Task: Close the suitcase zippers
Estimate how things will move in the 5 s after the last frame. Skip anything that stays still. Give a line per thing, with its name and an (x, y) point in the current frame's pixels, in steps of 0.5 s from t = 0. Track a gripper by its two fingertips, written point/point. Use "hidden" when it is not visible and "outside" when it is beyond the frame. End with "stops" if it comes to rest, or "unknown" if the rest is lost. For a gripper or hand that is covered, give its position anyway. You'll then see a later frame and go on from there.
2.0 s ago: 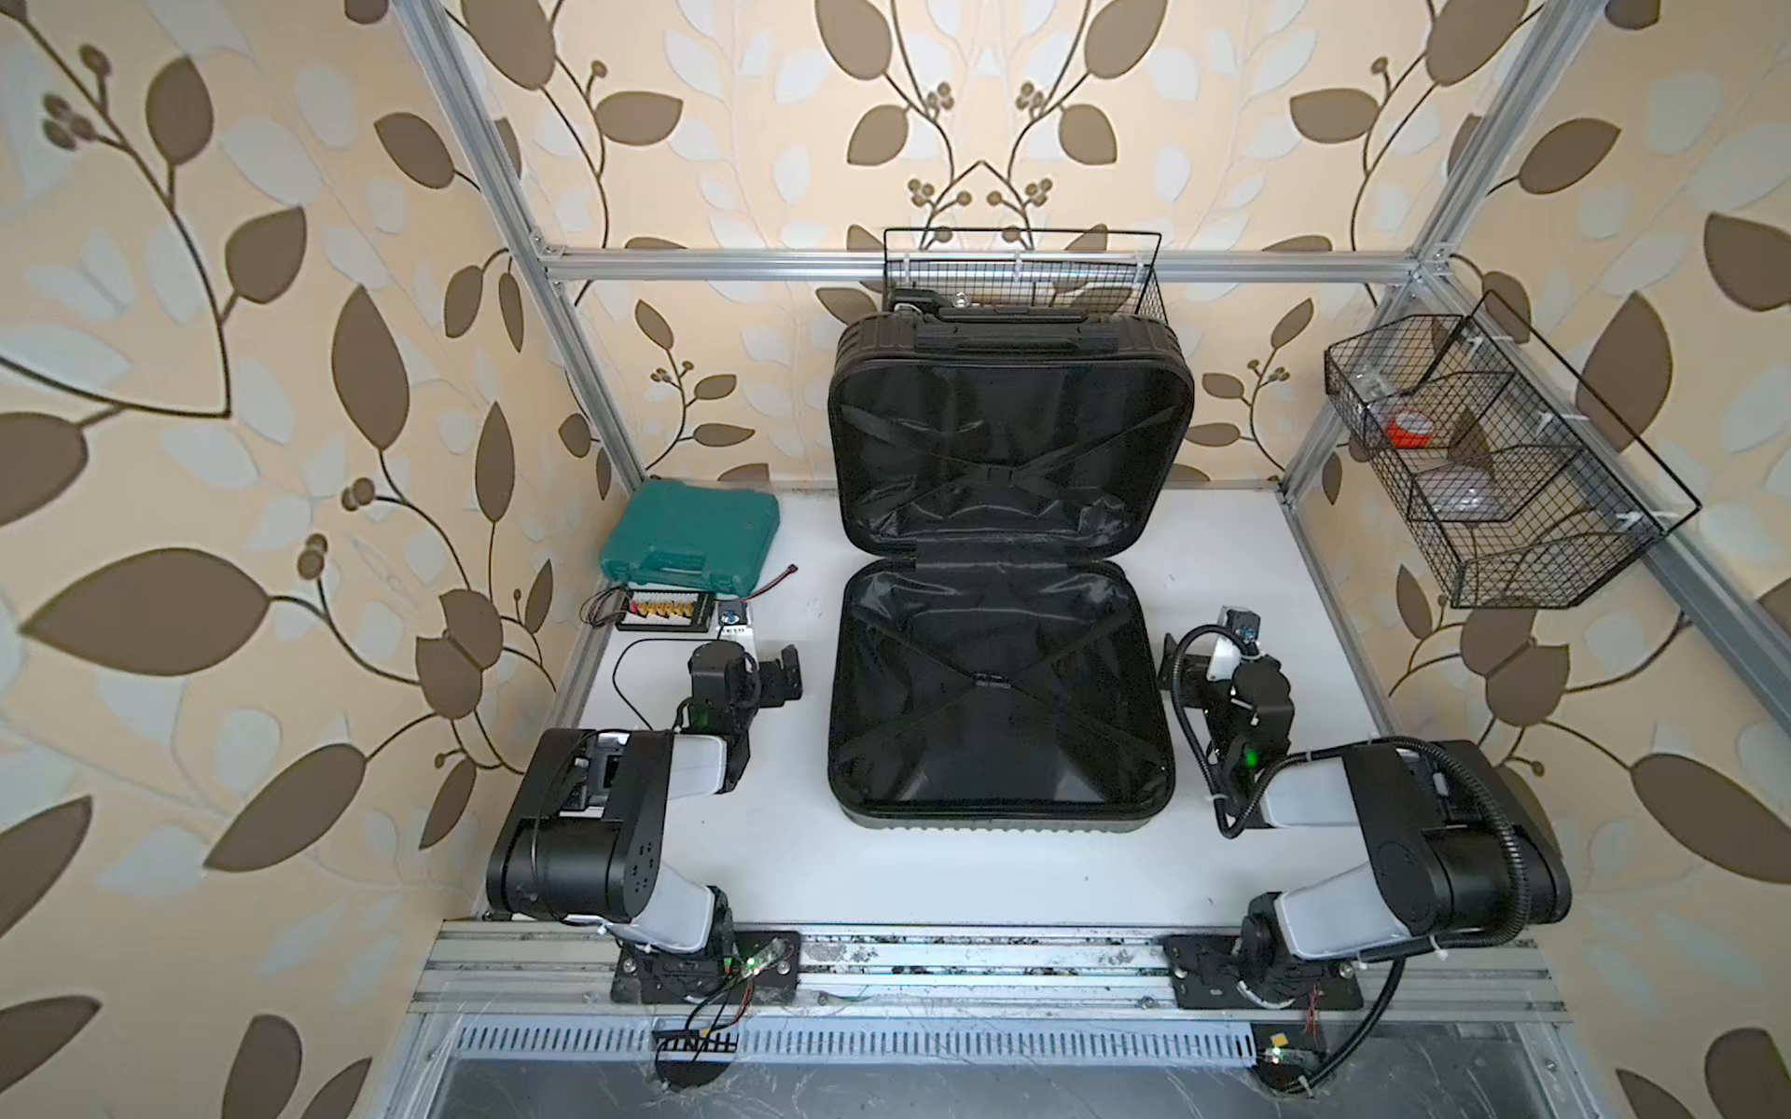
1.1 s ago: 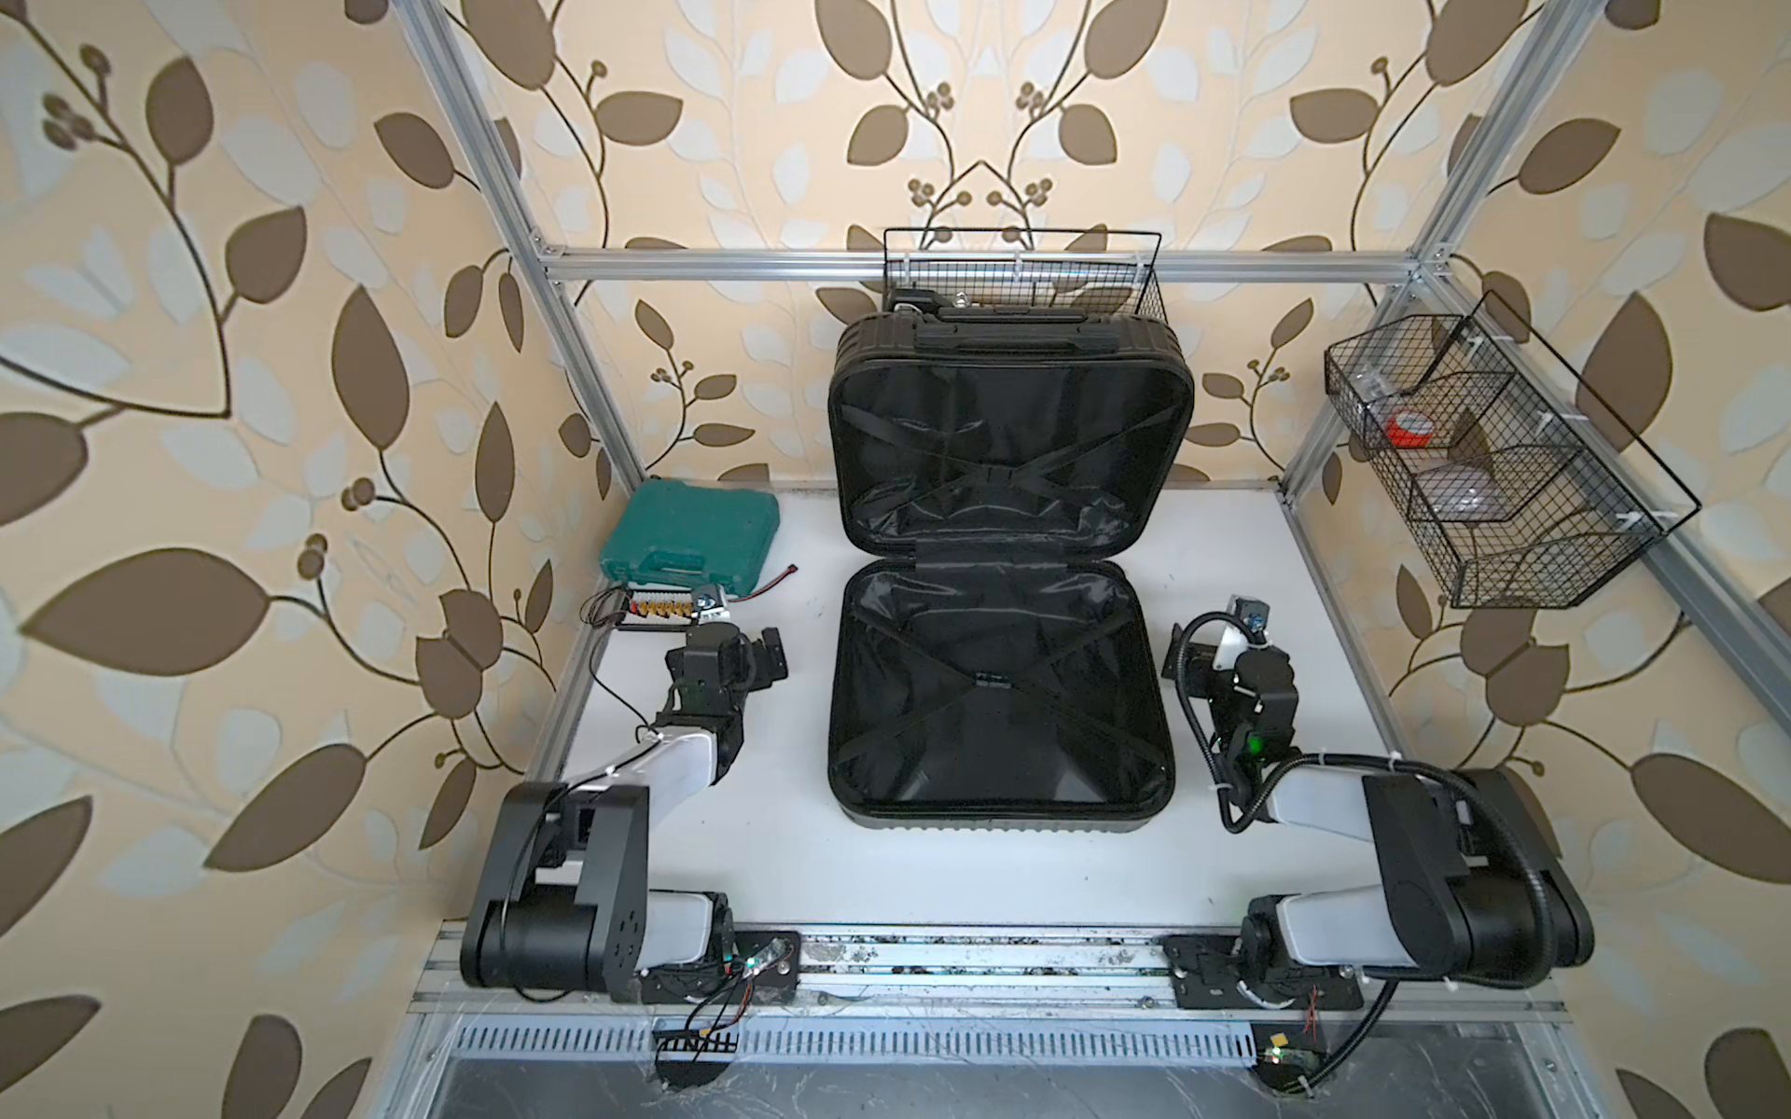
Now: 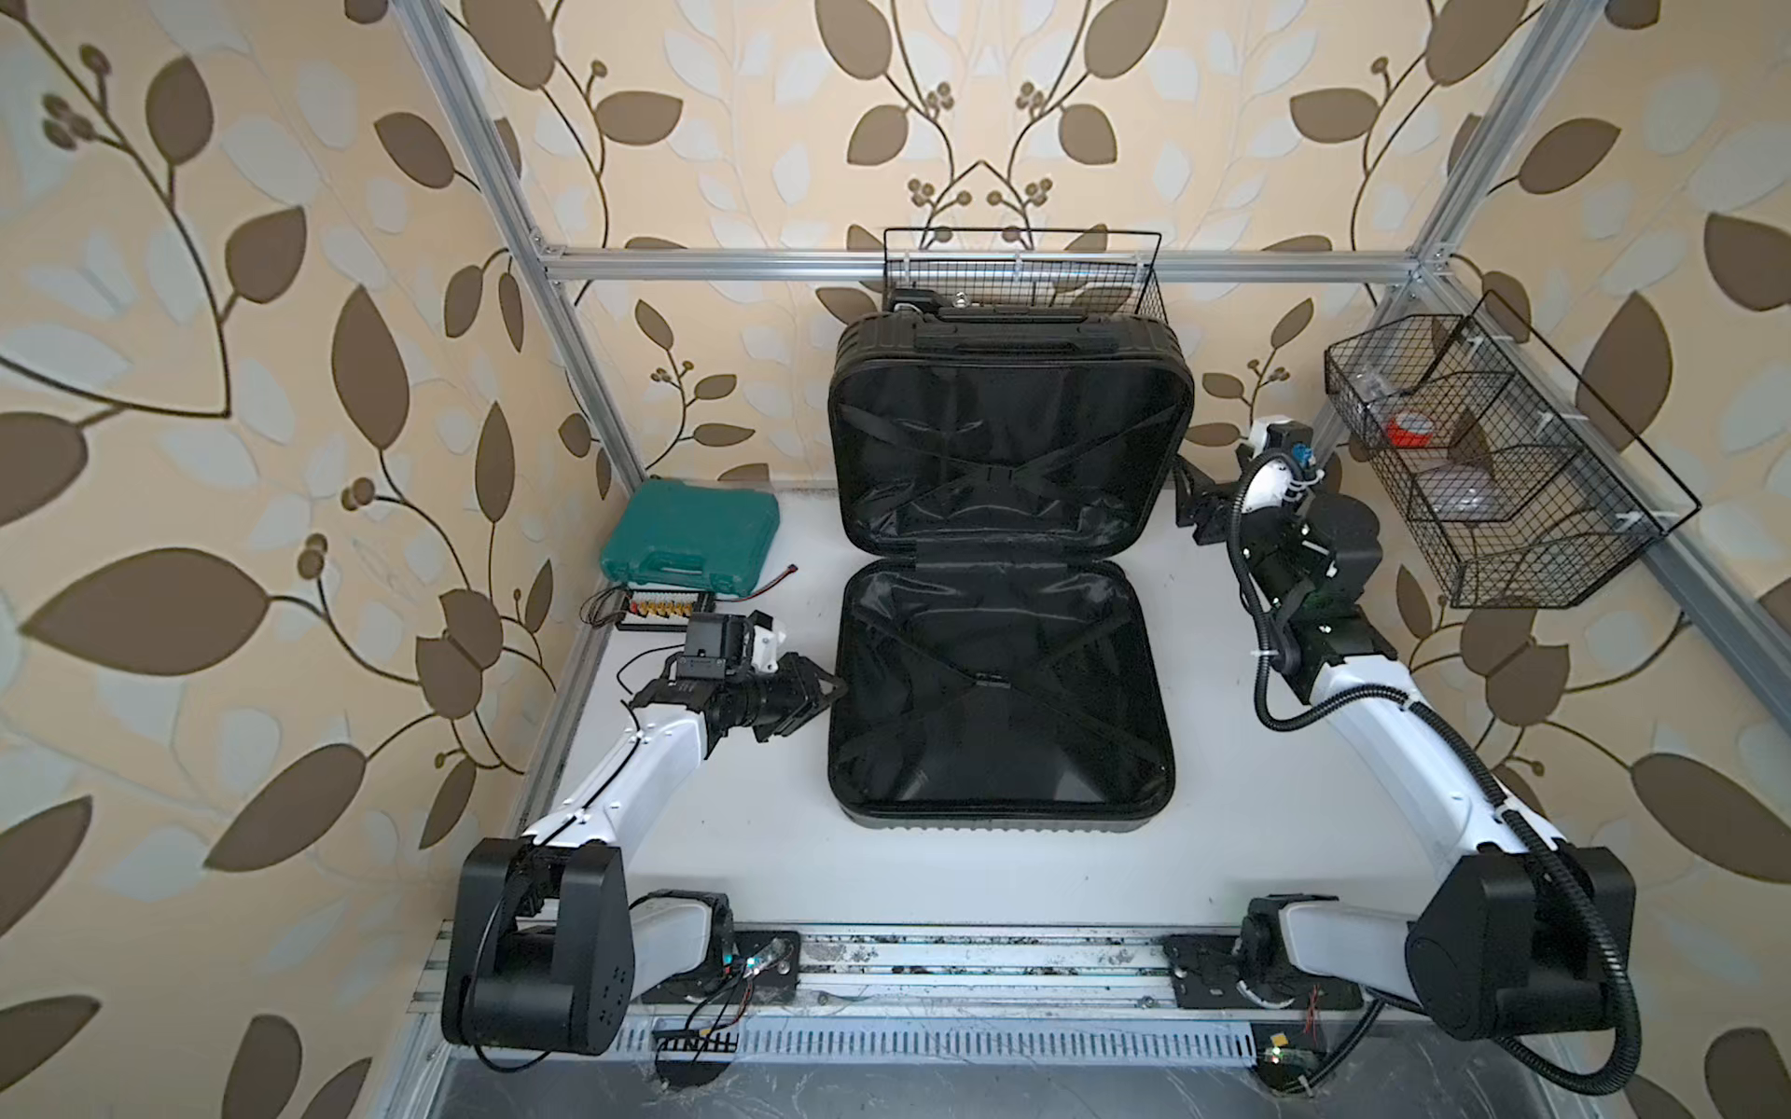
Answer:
black hard-shell suitcase: (1005, 573) (1005, 573) (1007, 573) (1007, 576) (1003, 592) (1002, 620) (1009, 632) (1004, 638) (987, 640) (930, 626) (910, 616)
robot's left gripper: (828, 701)/(843, 687) (836, 691)/(841, 687) (837, 683)/(841, 680) (843, 676)/(843, 676) (840, 647)/(841, 647) (849, 631)/(849, 631) (841, 618)/(842, 618) (780, 600)/(829, 578) (757, 611)/(826, 587) (773, 664)/(842, 619) (798, 698)/(847, 657)
robot's right gripper: (1178, 457)/(1237, 449) (1174, 422)/(1218, 415) (1178, 418)/(1194, 415) (1183, 426)/(1185, 425) (1198, 507)/(1200, 507) (1166, 634)/(1201, 627) (1200, 660)/(1249, 660) (1204, 667)/(1257, 680) (1161, 666)/(1206, 673) (1063, 689)/(1108, 677) (1026, 693)/(1074, 674)

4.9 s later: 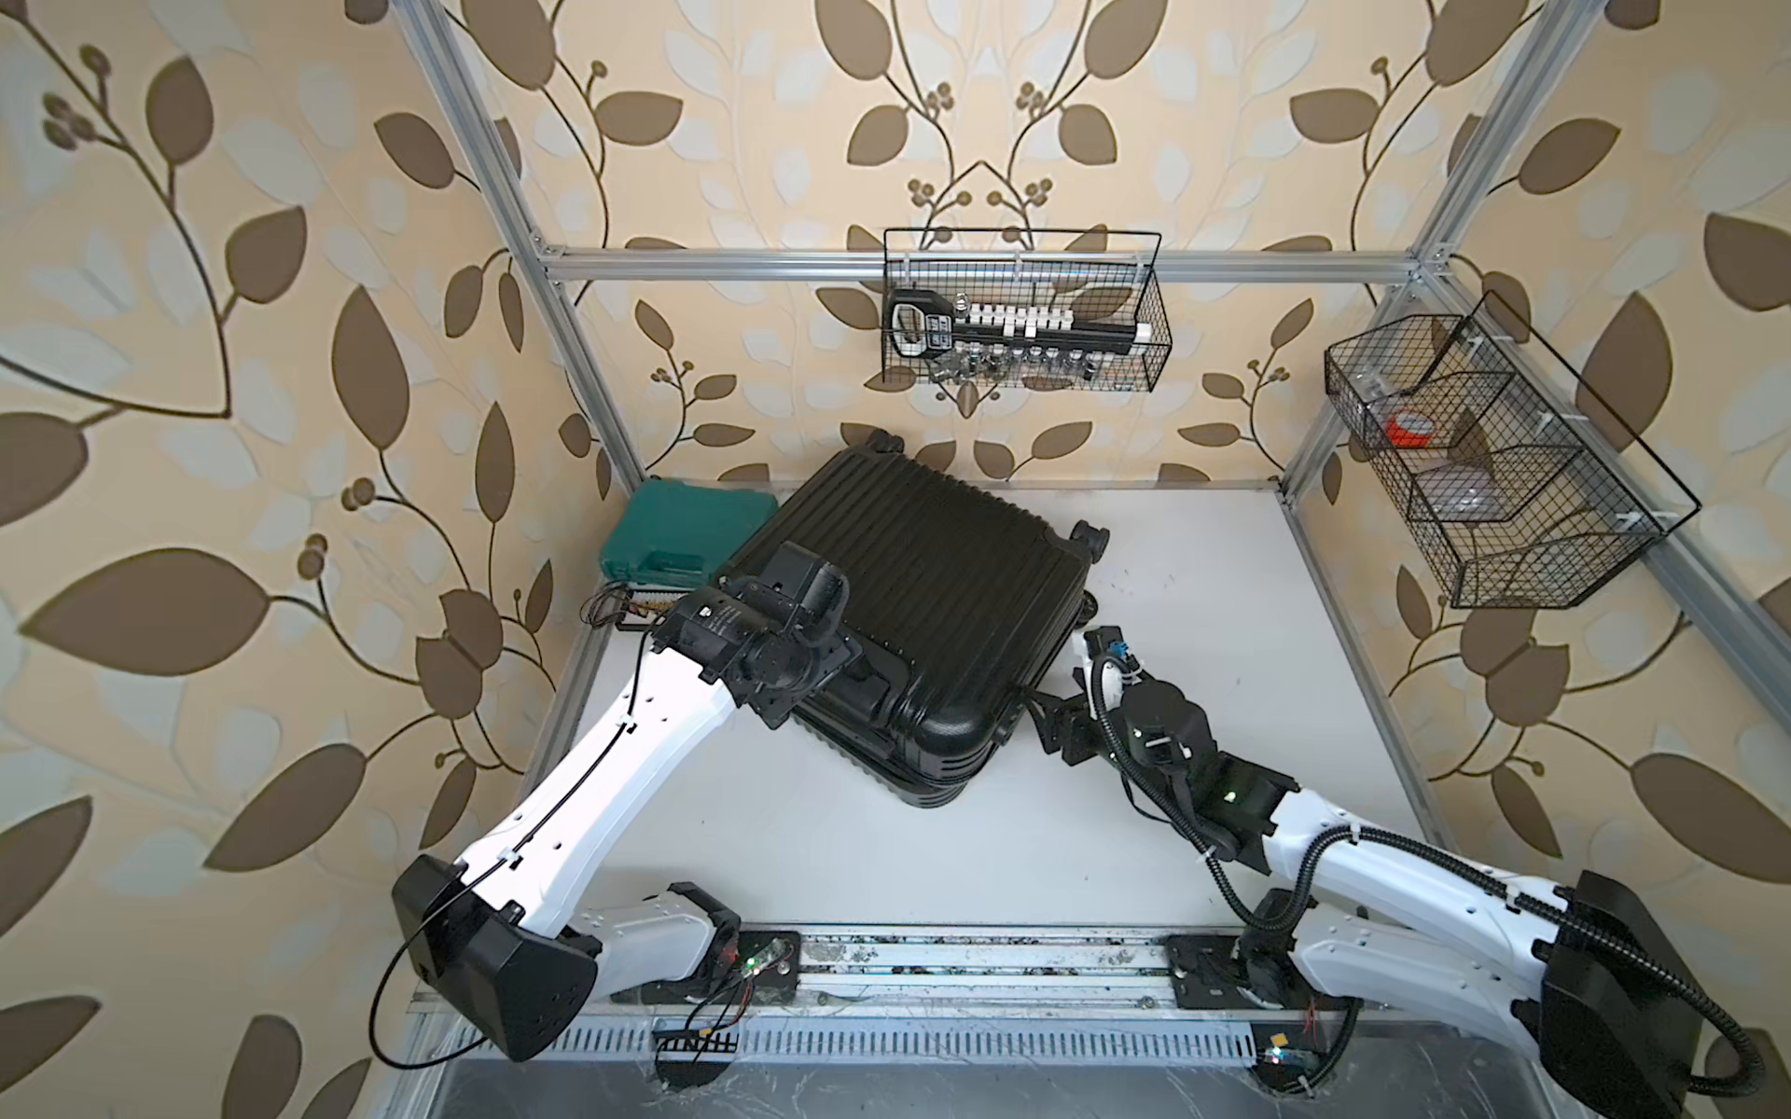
black hard-shell suitcase: (907, 615) (921, 618) (959, 627) (986, 634) (984, 632) (962, 620) (930, 599) (924, 592) stops
robot's left gripper: (791, 695)/(842, 652) (824, 692)/(842, 674) (831, 651)/(851, 641) (842, 591)/(869, 589) (851, 579)/(878, 577) (834, 561)/(852, 560) (790, 530)/(808, 528) stops
robot's right gripper: (1025, 692)/(1072, 674) (1060, 663)/(1114, 646) (1108, 631)/(1167, 618) (1093, 634)/(1147, 619) (1086, 620)/(1137, 606) (1155, 609)/(1210, 608) (1133, 673)/(1180, 674) (1074, 721)/(1105, 706) (1058, 708)/(1073, 695) stops

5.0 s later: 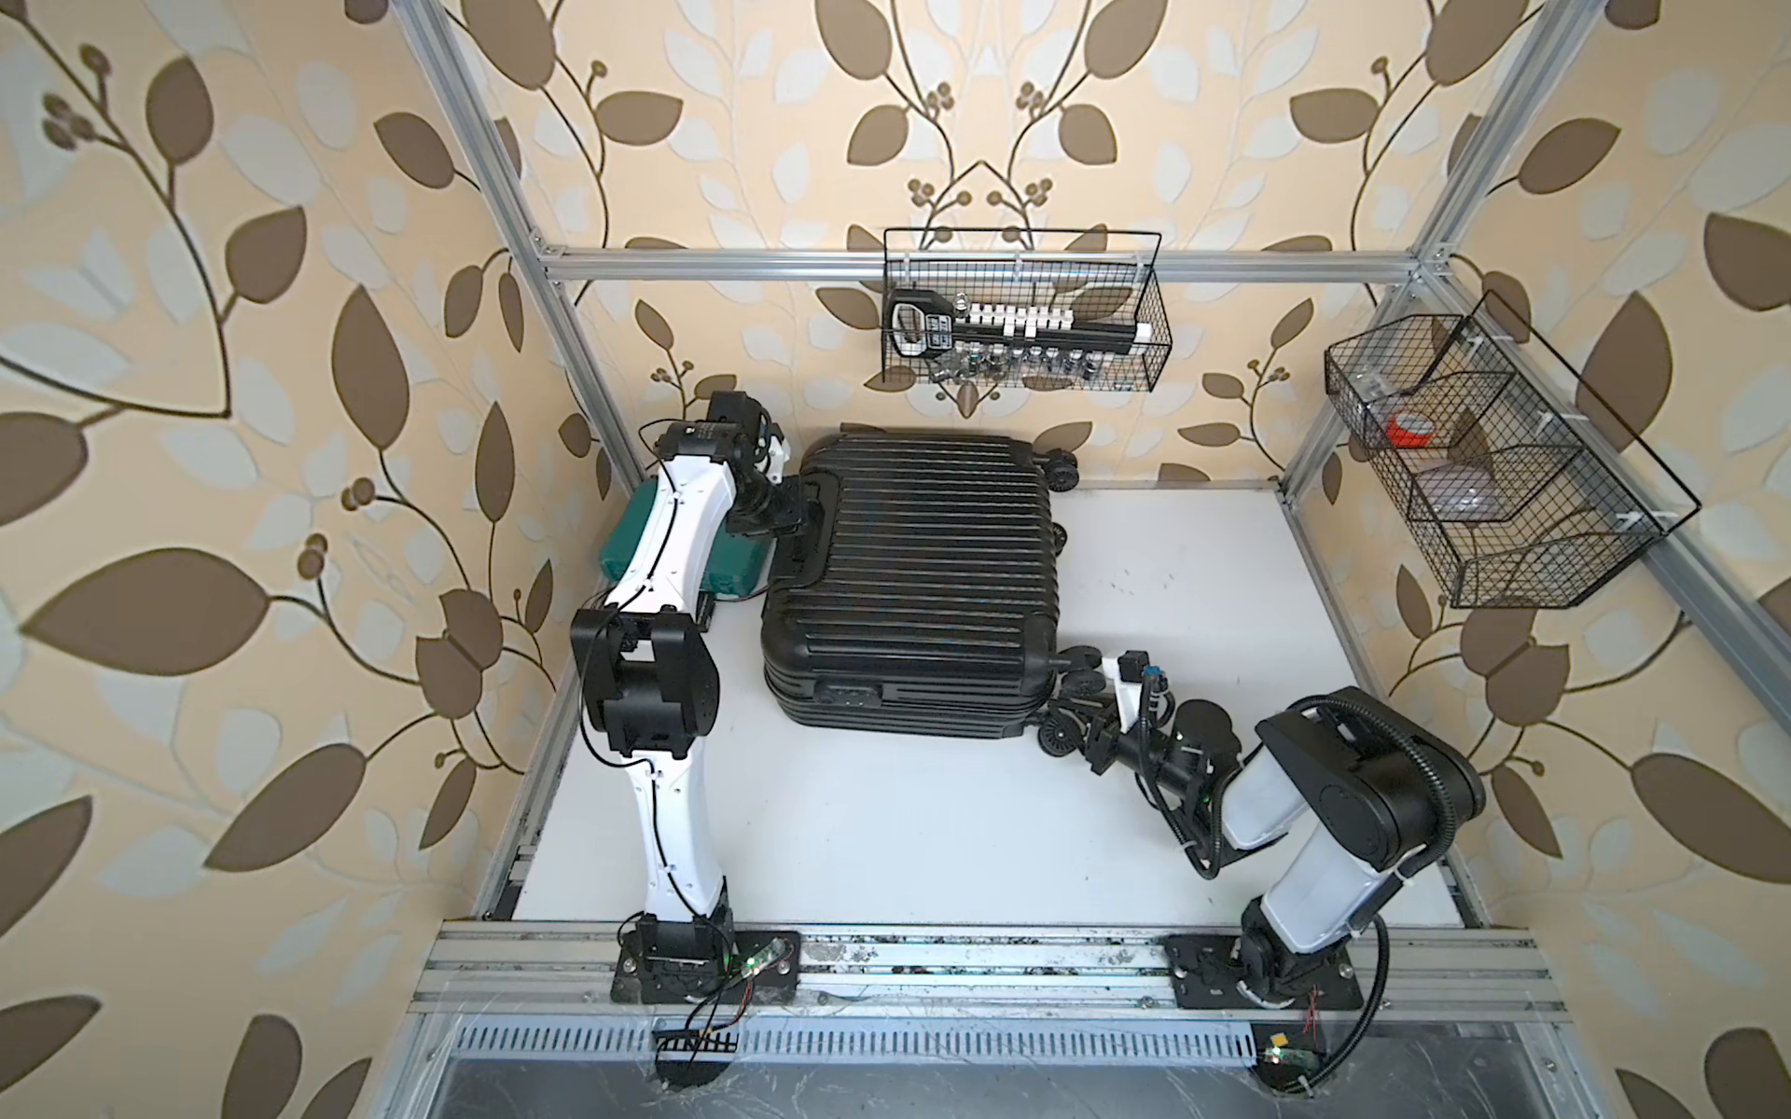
robot's left gripper: (787, 529)/(804, 526) (782, 528)/(799, 525) (782, 528)/(800, 524) (777, 502)/(836, 495) (948, 614)/(969, 693) (978, 599)/(995, 674) (992, 583)/(1017, 652) (996, 568)/(1026, 629) (985, 564)/(1024, 626) (821, 514)/(891, 520) (771, 580)/(836, 568)
robot's right gripper: (1050, 704)/(1059, 697) (1041, 695)/(1048, 688) (1041, 690)/(1041, 690) (1040, 692)/(1041, 691) (1038, 694)/(1039, 694) (1036, 698)/(1037, 698) (1041, 705)/(1042, 705) (1024, 724)/(1024, 723) (1031, 721)/(1036, 718) (1044, 707)/(1066, 695) (1040, 675)/(1062, 663)

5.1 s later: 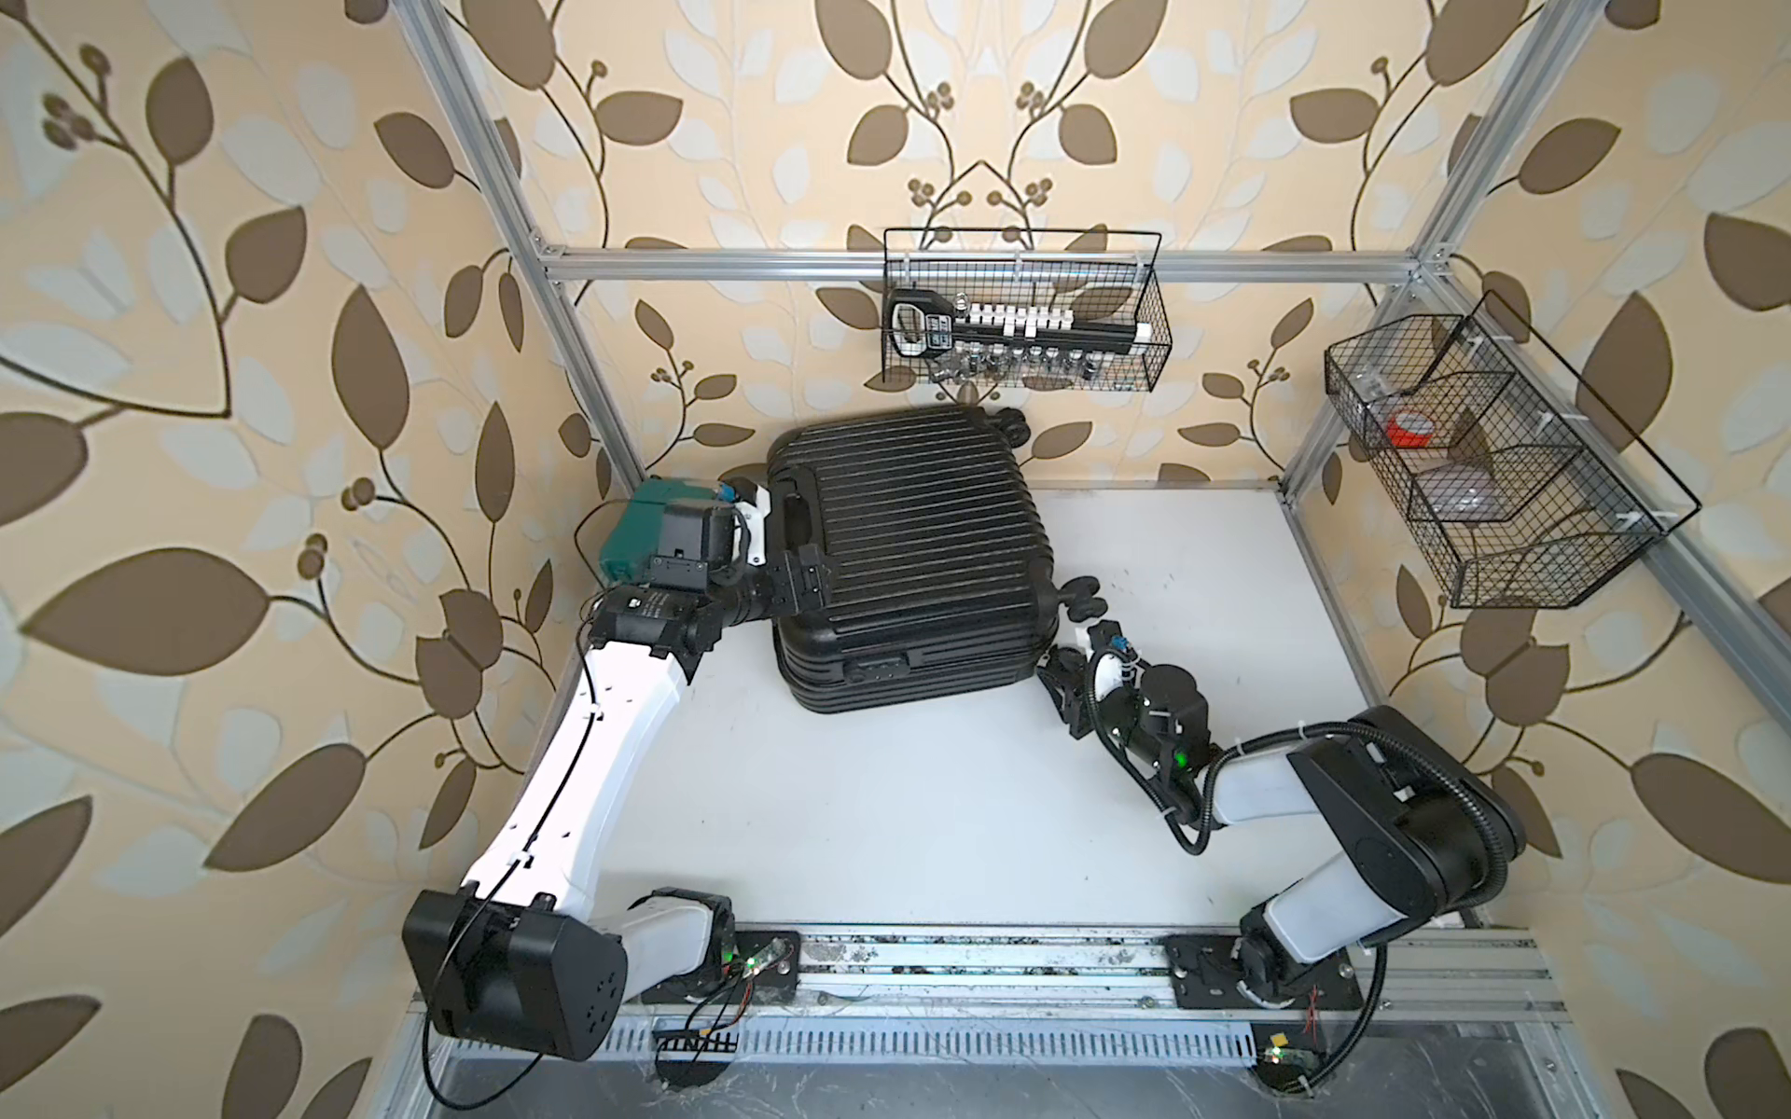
black hard-shell suitcase: (912, 559) (912, 559) (912, 559) (912, 559) (912, 559) (912, 559) (914, 562) (941, 568) (967, 576) stops
robot's left gripper: (767, 582)/(832, 570) (762, 578)/(827, 566) (754, 583)/(820, 567) (761, 567)/(812, 549) (761, 542)/(792, 530) (770, 542)/(795, 531) (777, 547)/(798, 538) (801, 556)/(821, 547) (826, 583)/(845, 571) (846, 598)/(864, 583) (850, 601)/(868, 586)
robot's right gripper: (1040, 669)/(1060, 657) (1035, 663)/(1048, 655) (1037, 660)/(1038, 659) (1036, 661)/(1037, 660) (1036, 662)/(1037, 660) (1036, 663)/(1037, 662) (1037, 670)/(1039, 669) (1039, 683)/(1040, 682) (1014, 706)/(1015, 704) (987, 729)/(988, 728) (955, 749)/(956, 747)

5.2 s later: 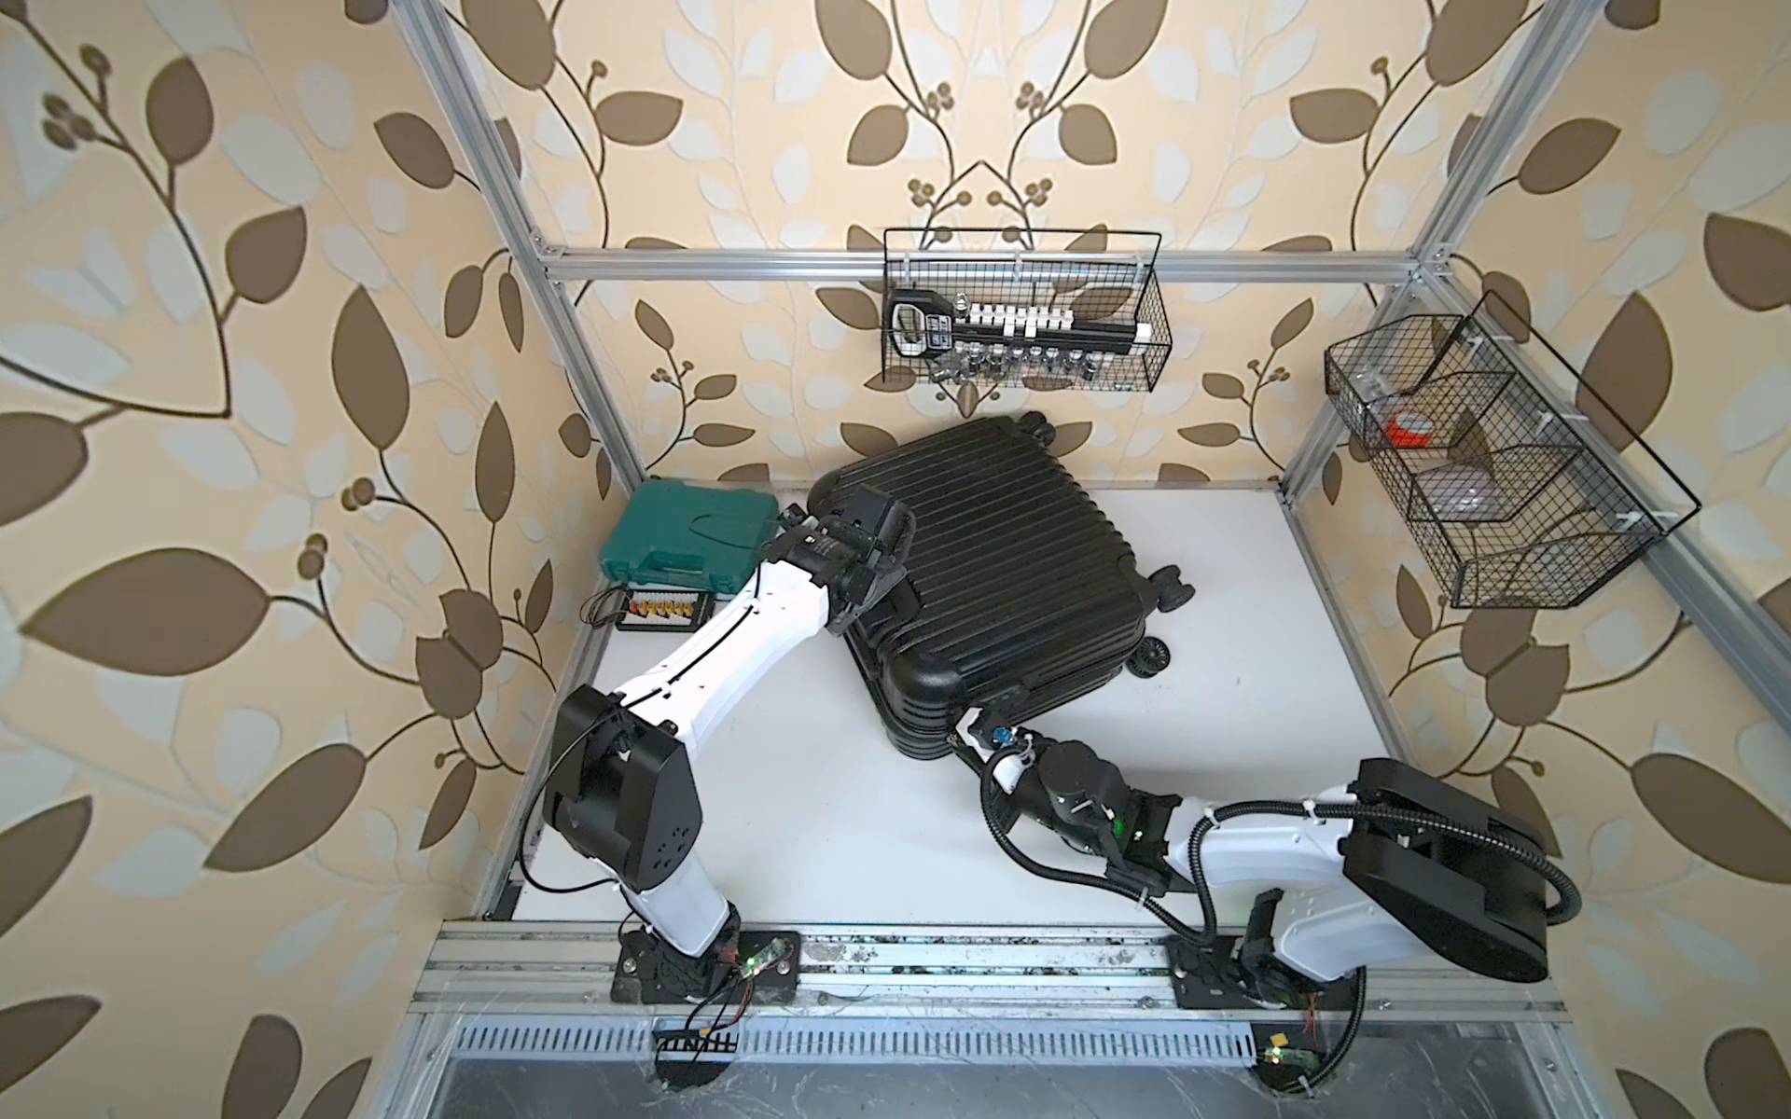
robot's left gripper: (839, 606)/(879, 570) (863, 563)/(919, 569) (887, 557)/(903, 618) (910, 573)/(904, 628) (922, 604)/(911, 642) (927, 641)/(919, 669) (923, 642)/(916, 667) (925, 637)/(918, 661) (929, 624)/(923, 648) (942, 627)/(939, 653) (938, 640)/(939, 666)
robot's right gripper: (954, 750)/(956, 749) (1007, 754)/(1009, 752) (1051, 737)/(1052, 736) (1052, 737)/(1054, 736) (1056, 738)/(1058, 737) (1075, 735)/(1076, 734) (1075, 737)/(1077, 735) (1076, 741)/(1078, 740) (1064, 750)/(1066, 748) stops

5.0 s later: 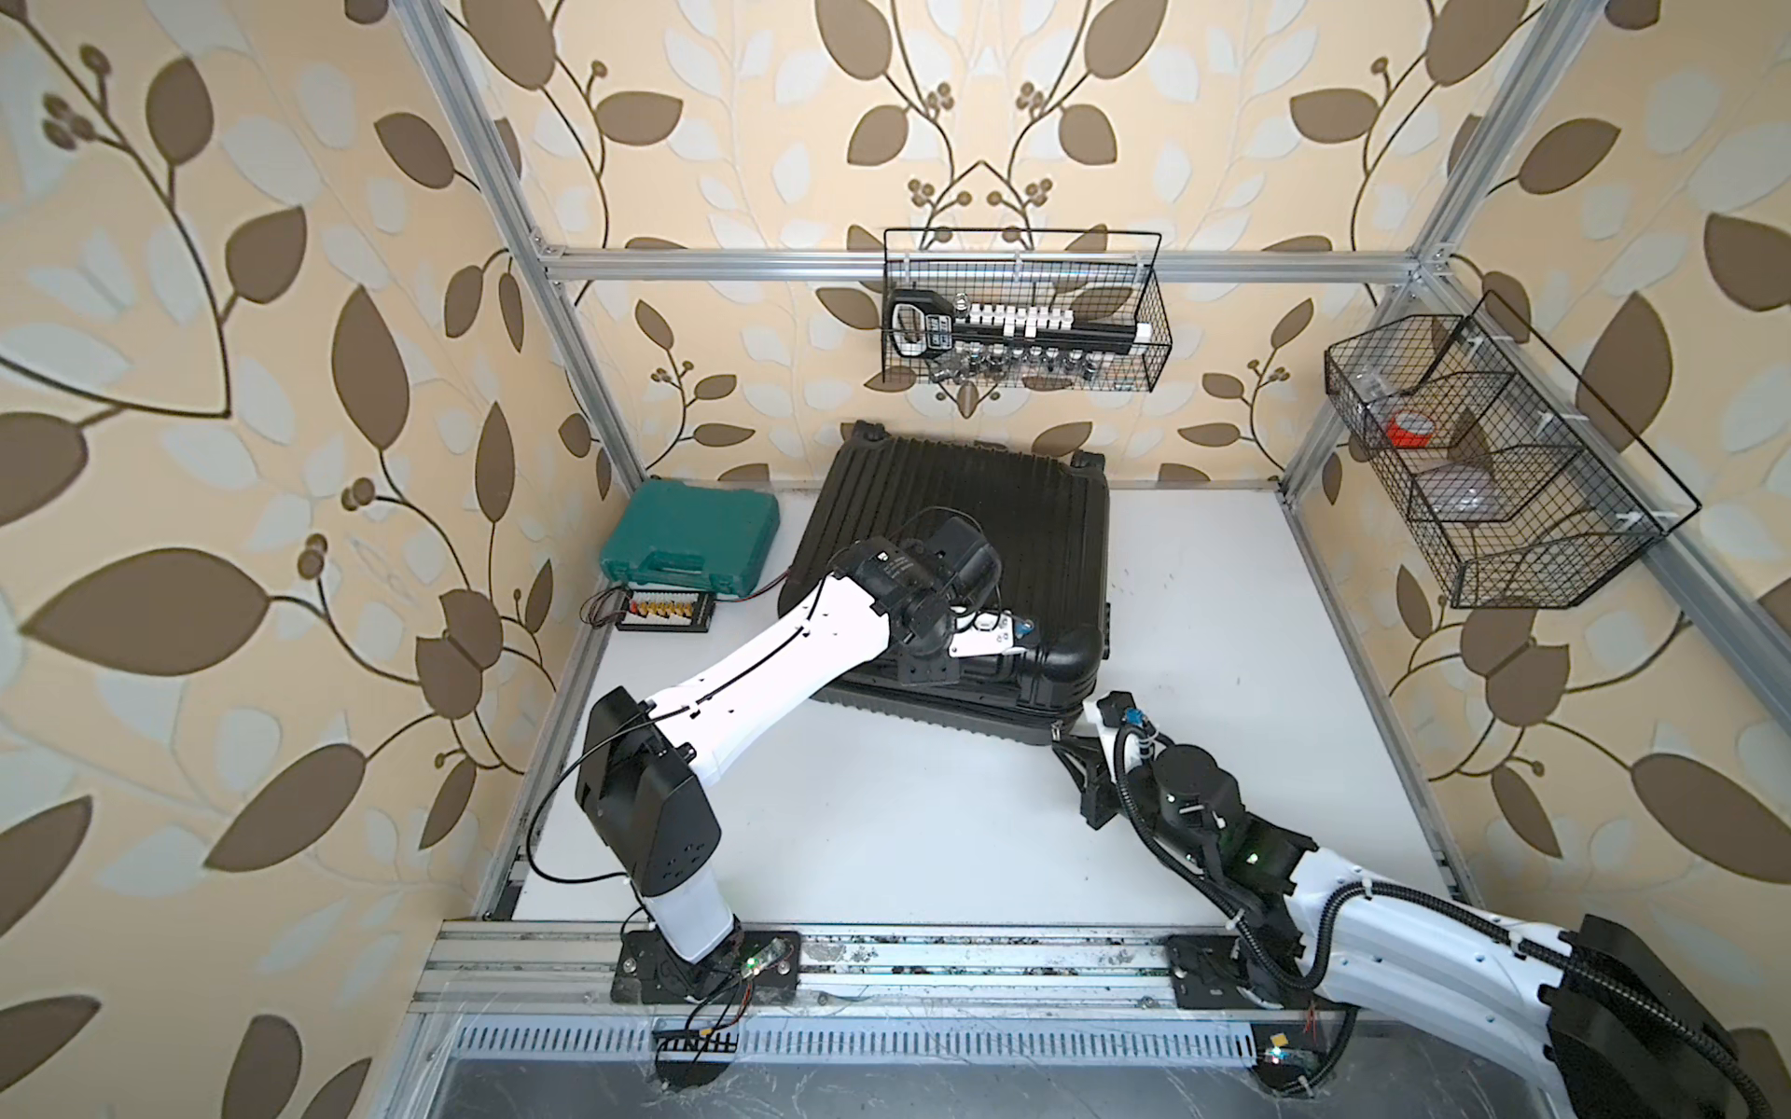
robot's left gripper: (938, 640)/(939, 666) (938, 641)/(941, 666) (941, 643)/(945, 668) (942, 646)/(947, 670) (942, 646)/(947, 670) (942, 647)/(948, 670) (944, 650)/(952, 672) (969, 646)/(979, 668) (1020, 641)/(1032, 658) (1046, 631)/(1059, 647) (1072, 614)/(1085, 627)
robot's right gripper: (1053, 745)/(1060, 741) (1059, 737)/(1080, 726) (1053, 728)/(1077, 715) (1058, 709)/(1065, 705) (1060, 708)/(1063, 706) (1059, 708)/(1060, 707) (1051, 715)/(1053, 714) (1041, 718)/(1043, 717) (1021, 735)/(1022, 734) (1001, 755)/(1002, 753) (978, 778)/(979, 776)

